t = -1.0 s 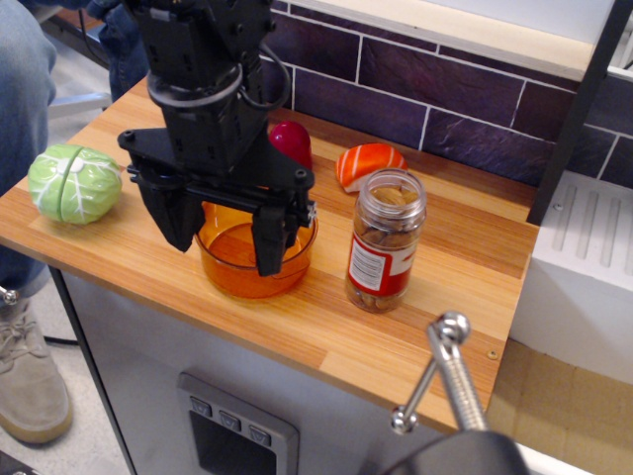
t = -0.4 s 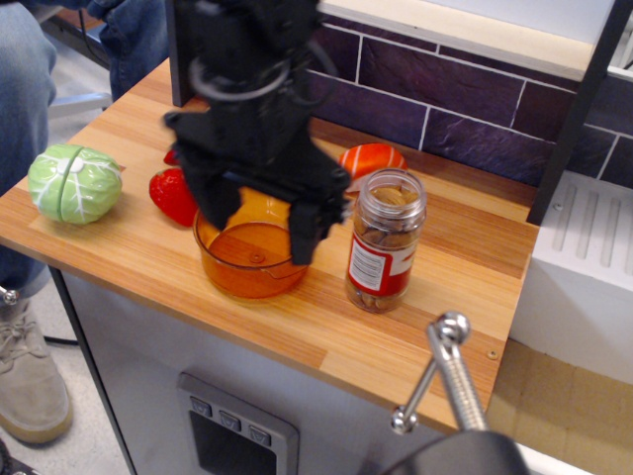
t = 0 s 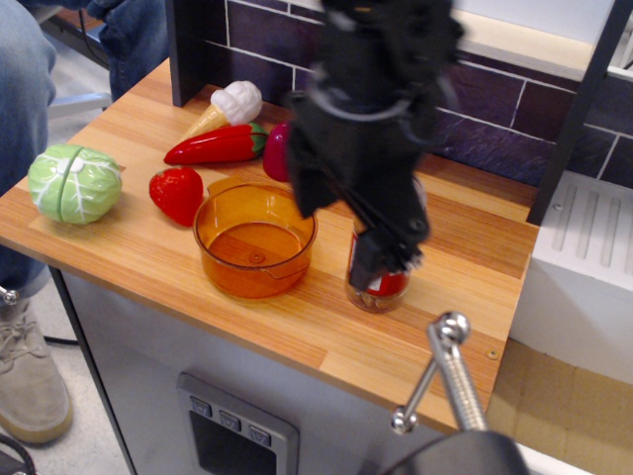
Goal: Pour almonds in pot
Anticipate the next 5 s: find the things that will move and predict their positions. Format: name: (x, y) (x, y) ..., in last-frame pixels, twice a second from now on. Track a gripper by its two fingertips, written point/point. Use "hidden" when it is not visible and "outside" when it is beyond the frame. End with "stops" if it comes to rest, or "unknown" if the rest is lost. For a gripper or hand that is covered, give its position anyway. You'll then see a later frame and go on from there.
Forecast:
clear almond jar with red label: (385, 241) (385, 241) (385, 241) (385, 241) (376, 245) (370, 244) (364, 243) (382, 195) (389, 164) (383, 179) (381, 164)
black robot gripper: (305, 215)/(360, 287) (397, 193)/(407, 263) (435, 201)/(440, 262) (420, 193)/(423, 249) (390, 210)/(383, 267) (377, 218)/(369, 275) (365, 227)/(355, 282) (389, 194)/(393, 239) (407, 165)/(411, 200) (409, 176)/(416, 210) (411, 158)/(421, 189)

